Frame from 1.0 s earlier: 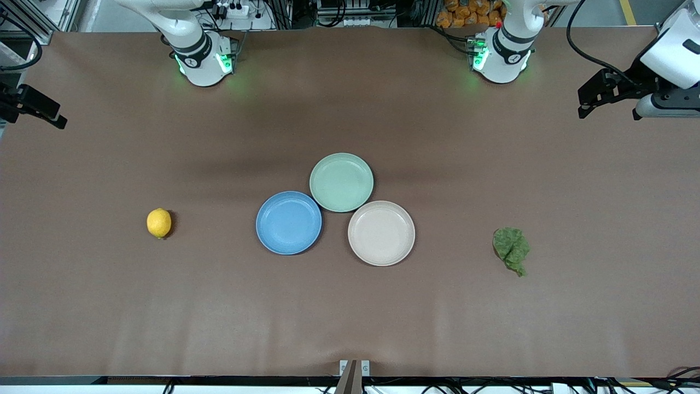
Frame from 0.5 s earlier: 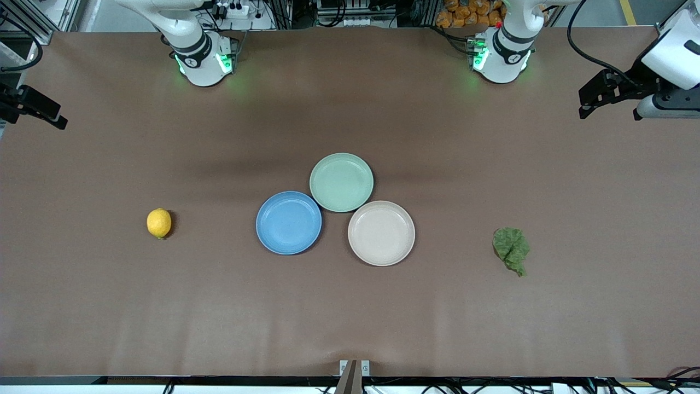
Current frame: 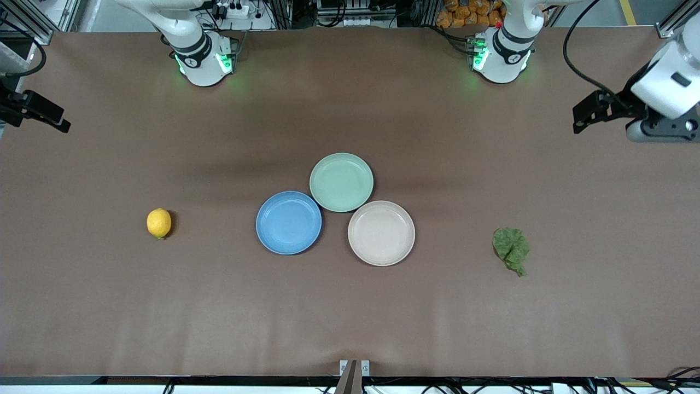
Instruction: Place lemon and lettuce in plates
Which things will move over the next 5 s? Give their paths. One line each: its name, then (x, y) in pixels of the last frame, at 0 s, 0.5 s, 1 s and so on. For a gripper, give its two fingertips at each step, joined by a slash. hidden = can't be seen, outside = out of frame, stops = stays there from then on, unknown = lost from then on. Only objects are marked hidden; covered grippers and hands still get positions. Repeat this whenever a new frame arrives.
yellow lemon: (159, 223) (159, 223) (159, 223) (159, 223) (159, 223) (159, 224) (160, 225) (162, 228) (186, 228) (230, 225) (269, 222)
green lettuce leaf: (511, 250) (511, 250) (511, 250) (511, 250) (511, 250) (511, 250) (511, 250) (512, 250) (499, 250) (476, 249) (450, 246)
robot's left gripper: (576, 131)/(624, 132) (566, 175)/(609, 175) (544, 221)/(582, 220) (514, 242)/(547, 241) (500, 252)/(530, 250) (496, 253)/(525, 252) (496, 252)/(523, 250) (505, 253)/(513, 253) (511, 258)/(513, 258) (493, 260)/(495, 260) (447, 252)/(449, 251)
robot's right gripper: (24, 124)/(68, 129) (53, 153)/(93, 157) (92, 176)/(127, 180) (123, 198)/(155, 200) (137, 216)/(167, 214) (146, 223)/(174, 222) (152, 226)/(171, 225) (147, 230)/(166, 230) (184, 230)/(203, 226) (235, 222)/(254, 216) (263, 221)/(282, 219)

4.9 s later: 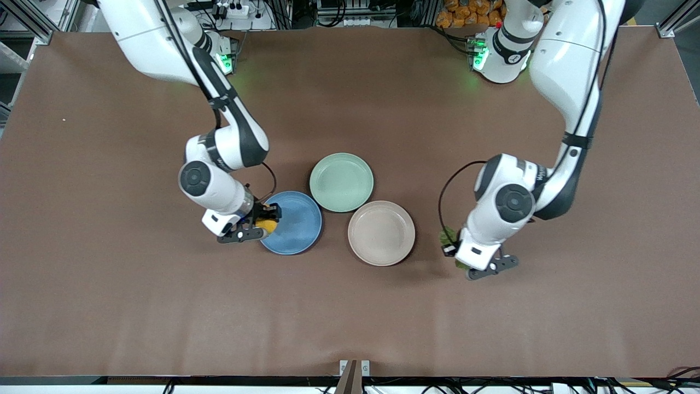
yellow lemon: (266, 222) (285, 221) stops
green lettuce leaf: (457, 248) (417, 235) (393, 229) (385, 226) stops
robot's left gripper: (455, 254)/(456, 253) (418, 242)/(419, 242) (386, 230)/(388, 229) (370, 224)/(391, 219) (410, 239)/(439, 230) (478, 247)/(509, 235) (514, 223)/(546, 213) (516, 190)/(548, 182) (544, 193)/(580, 187) (564, 178)/(606, 175) (576, 161)/(622, 160)
robot's right gripper: (258, 222)/(277, 219) (281, 220)/(300, 218) (278, 221)/(302, 220) (264, 225)/(293, 223) (218, 231)/(248, 229) (162, 231)/(192, 229) (114, 215)/(148, 213) (80, 198)/(119, 196) (46, 170)/(89, 168) (22, 154)/(69, 152) (5, 135)/(54, 134)

